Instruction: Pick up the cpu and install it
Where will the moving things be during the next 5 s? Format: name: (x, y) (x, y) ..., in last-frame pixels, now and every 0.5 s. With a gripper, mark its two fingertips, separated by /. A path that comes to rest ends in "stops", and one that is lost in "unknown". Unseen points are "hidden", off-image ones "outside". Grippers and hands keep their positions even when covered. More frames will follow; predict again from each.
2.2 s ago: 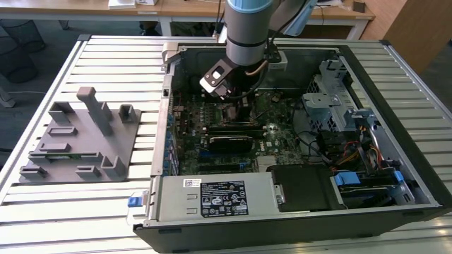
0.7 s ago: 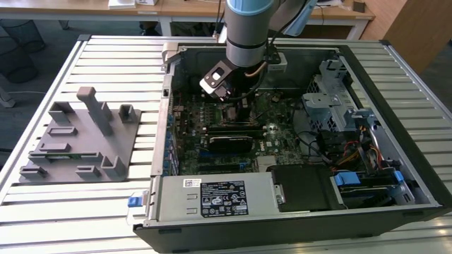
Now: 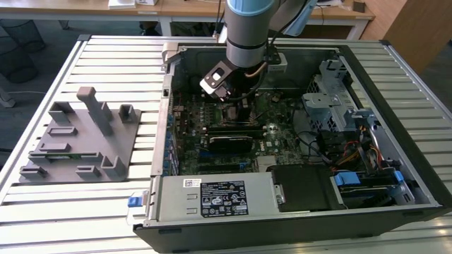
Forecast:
gripper: (240, 129)/(237, 114) (240, 128)/(237, 113) (240, 126)/(237, 111) (240, 122)/(238, 111) (239, 118)/(238, 113) (238, 114)/(238, 114) stops

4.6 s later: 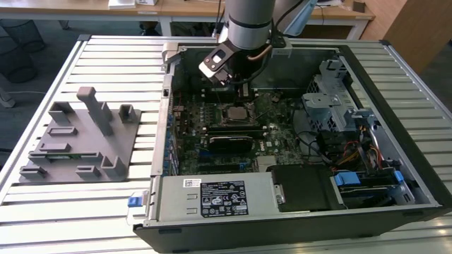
gripper: (238, 112)/(238, 112) (238, 111)/(238, 111) (239, 107)/(239, 107) (239, 101)/(239, 100) (240, 100)/(240, 100) (240, 103)/(240, 102) (246, 103)/(246, 102) (253, 102)/(253, 102) (259, 102)/(259, 102) (264, 102)/(264, 102) (268, 102)/(268, 102)

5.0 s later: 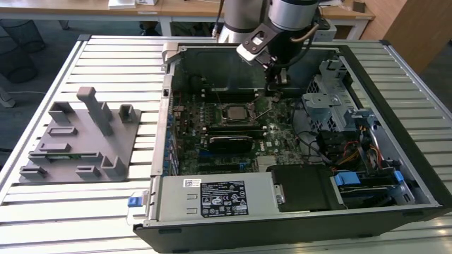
gripper: (268, 102)/(268, 102) (272, 102)/(272, 102) (275, 101)/(275, 101) (276, 101)/(276, 101) (277, 103)/(277, 103) (277, 105)/(277, 105) (277, 107)/(277, 106) (271, 107)/(271, 107) (267, 107)/(267, 107) stops

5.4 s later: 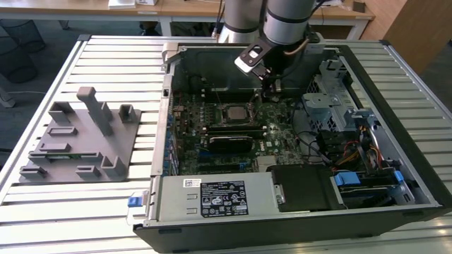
metal CPU socket retention frame: (254, 103) (252, 103) (249, 102) (242, 108) (237, 112) stops
gripper: (264, 107)/(264, 107) (261, 108)/(261, 107) (256, 108)/(256, 108) (250, 108)/(250, 108) (241, 110)/(241, 110) (237, 112)/(237, 112) (233, 114)/(233, 114) (230, 116)/(230, 116) (228, 118)/(228, 117) stops

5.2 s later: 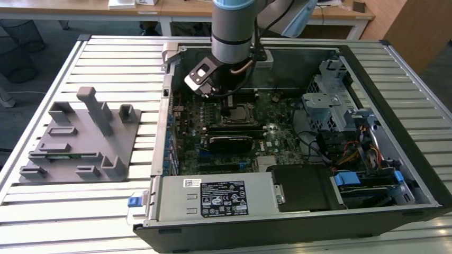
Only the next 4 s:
gripper: (225, 120)/(225, 120) (225, 120)/(225, 120) (224, 118)/(224, 118) (225, 118)/(225, 118) (230, 118)/(230, 118) (233, 118)/(233, 118) (236, 118)/(236, 118) stops

